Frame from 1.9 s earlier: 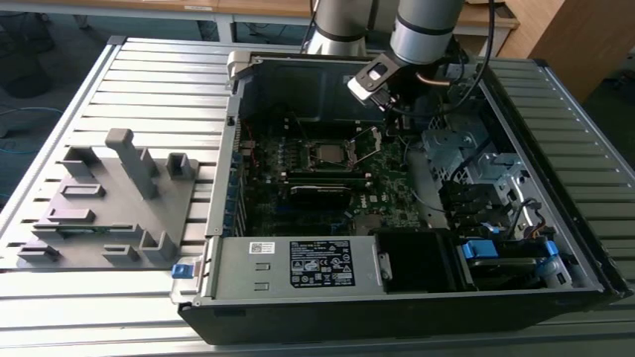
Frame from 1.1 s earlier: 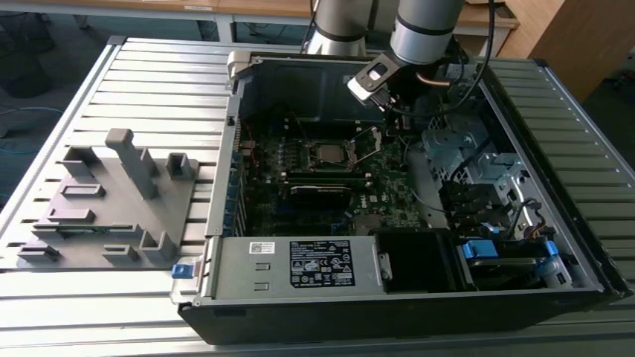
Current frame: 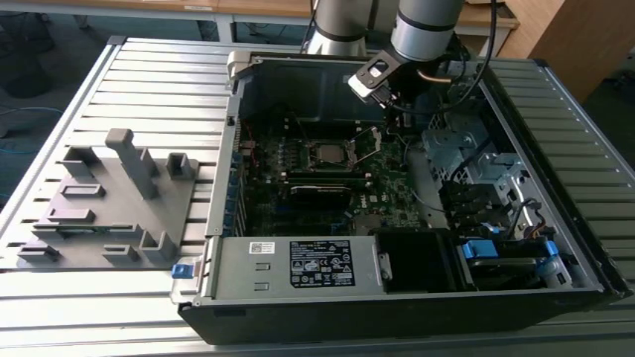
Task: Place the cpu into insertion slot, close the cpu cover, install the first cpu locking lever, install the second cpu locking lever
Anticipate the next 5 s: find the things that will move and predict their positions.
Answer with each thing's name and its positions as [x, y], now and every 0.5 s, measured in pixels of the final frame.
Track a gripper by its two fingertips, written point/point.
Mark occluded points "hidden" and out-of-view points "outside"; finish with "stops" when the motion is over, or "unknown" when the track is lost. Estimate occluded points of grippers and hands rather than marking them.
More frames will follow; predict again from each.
metal CPU socket cover: [365, 145] [364, 143] [361, 142] [358, 141] [352, 140] [347, 140] [340, 143] [333, 149] stops
gripper: [387, 138]/[387, 138] [384, 138]/[384, 138] [378, 138]/[378, 138] [371, 138]/[371, 138] [364, 138]/[364, 138] [360, 138]/[360, 138] [360, 138]/[360, 138] stops

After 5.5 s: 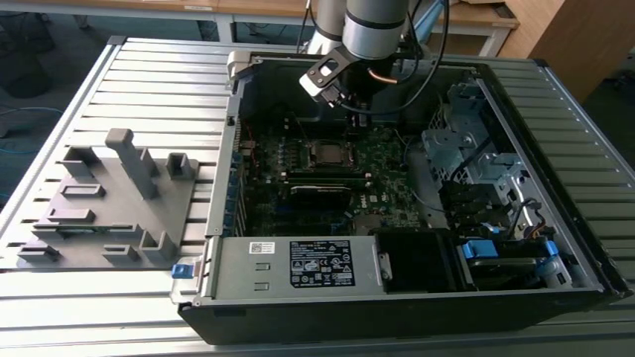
gripper: [352, 139]/[352, 139] [352, 139]/[351, 139] [349, 139]/[349, 139] [345, 140]/[345, 140] [343, 141]/[343, 141] [340, 142]/[340, 142] stops

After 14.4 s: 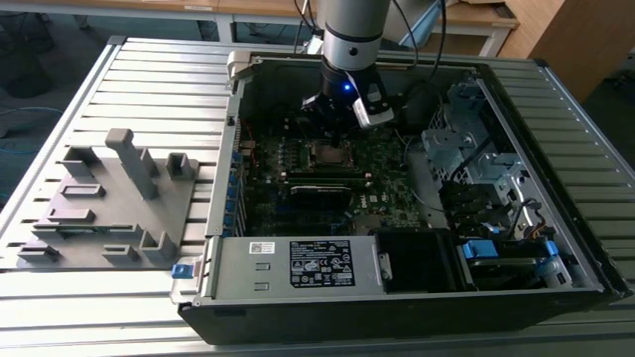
gripper: [336, 144]/[336, 144] [336, 144]/[336, 144] [335, 144]/[335, 144] [334, 146]/[334, 146] [333, 147]/[333, 147] [329, 147]/[329, 147] [326, 148]/[326, 148] [324, 149]/[324, 149] stops

